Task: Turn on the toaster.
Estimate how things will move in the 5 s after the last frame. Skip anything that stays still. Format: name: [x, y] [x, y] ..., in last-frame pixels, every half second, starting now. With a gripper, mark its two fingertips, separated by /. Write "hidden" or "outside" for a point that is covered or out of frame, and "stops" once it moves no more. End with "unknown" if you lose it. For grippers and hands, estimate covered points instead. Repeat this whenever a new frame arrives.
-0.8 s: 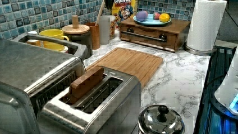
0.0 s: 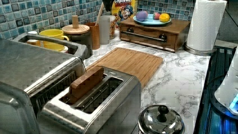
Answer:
brown toy bread slice: [87, 87] [87, 87] [87, 87] [87, 87] [87, 87] [87, 87] [87, 87] [87, 87] [87, 87] [87, 91] [86, 94]
black robot gripper: [110, 10]/[108, 9] [117, 25]/[115, 24] [123, 41]/[122, 39] [126, 46]/[125, 45] [125, 44]/[124, 43] [124, 51]/[124, 50] [123, 58]/[124, 57] [129, 72]/[130, 70] [127, 76]/[128, 75] [125, 80]/[127, 78] [124, 83]/[125, 82]

